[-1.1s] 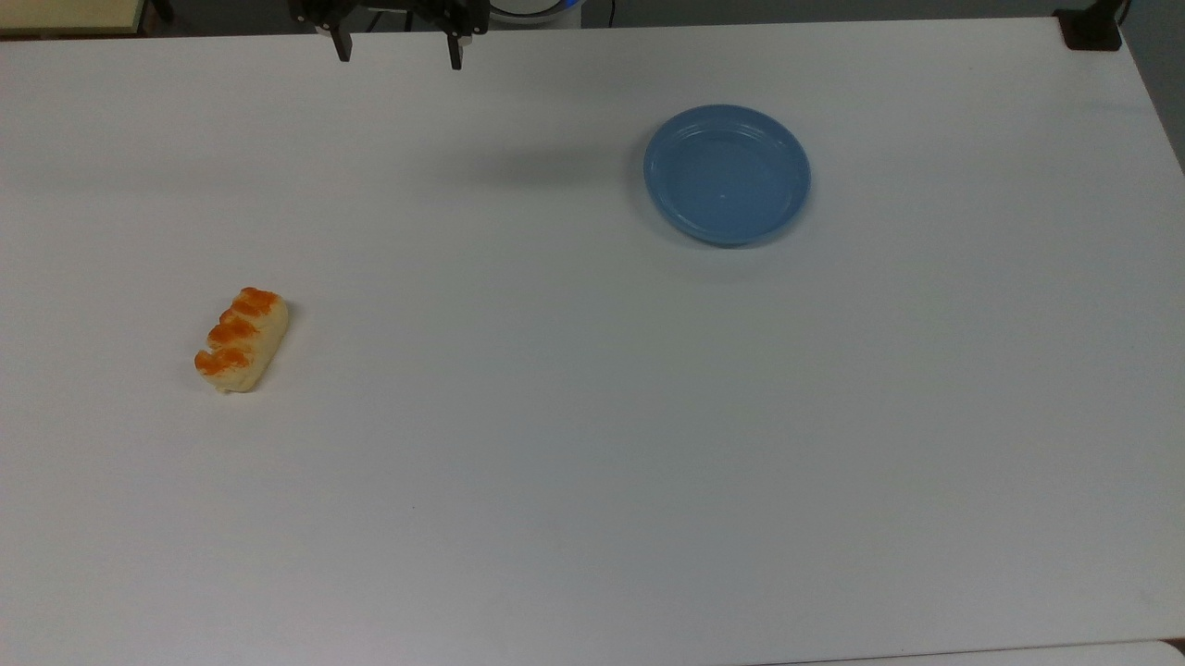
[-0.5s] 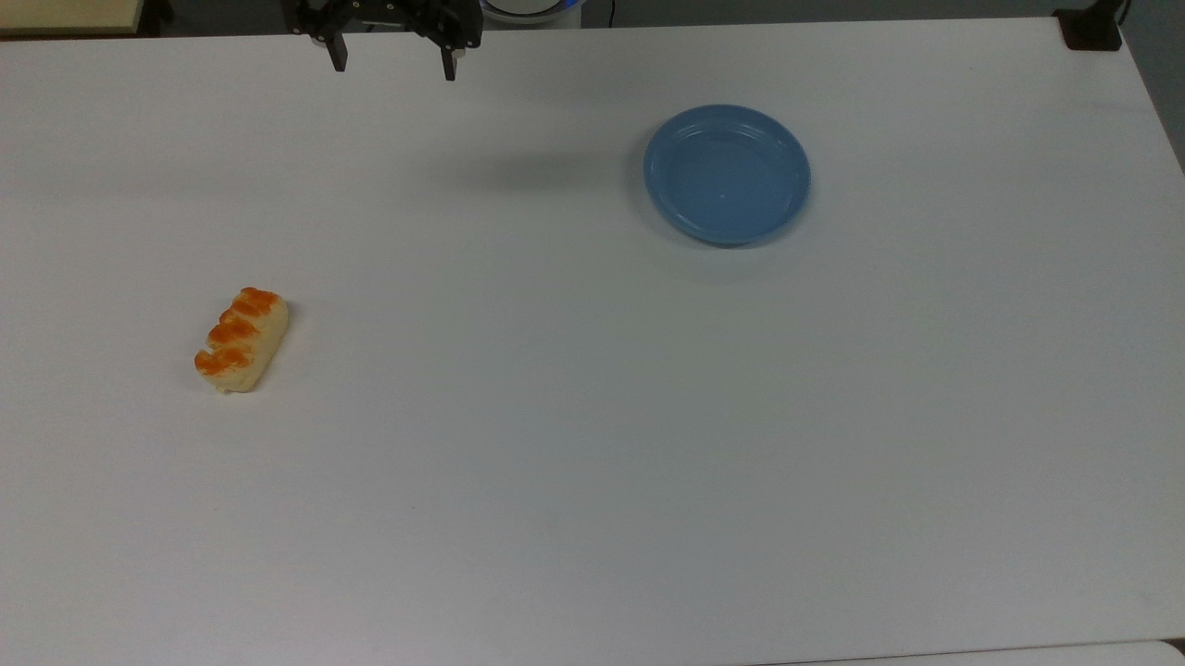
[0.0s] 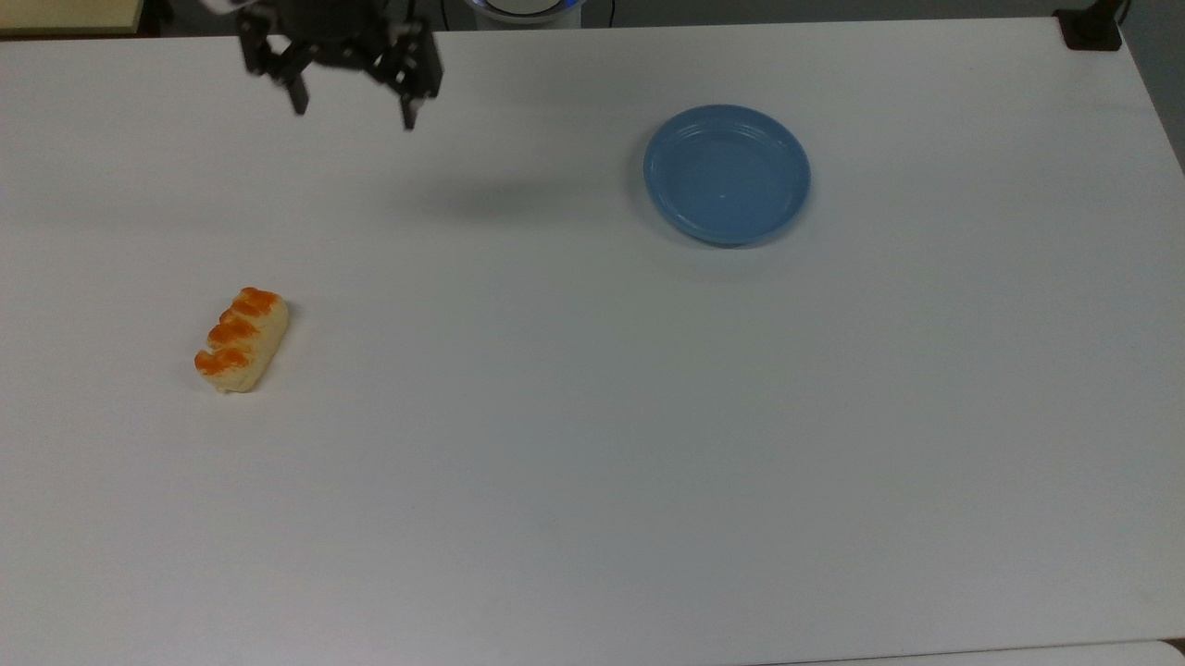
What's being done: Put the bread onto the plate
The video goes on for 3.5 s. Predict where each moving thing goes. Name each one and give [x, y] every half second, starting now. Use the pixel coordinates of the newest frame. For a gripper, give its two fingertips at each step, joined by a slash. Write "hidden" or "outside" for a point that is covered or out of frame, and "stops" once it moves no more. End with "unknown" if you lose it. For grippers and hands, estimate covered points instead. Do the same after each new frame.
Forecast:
toasted bread: [243, 340] [243, 340] [243, 342] [243, 344] [392, 273] [667, 203] [734, 159] [737, 160]
gripper: [304, 111]/[403, 125] [198, 248]/[285, 273] [192, 309]/[268, 341] [218, 343]/[263, 365] [384, 274]/[421, 280] [660, 205]/[698, 202] [721, 160]/[760, 155] [693, 138]/[770, 130]

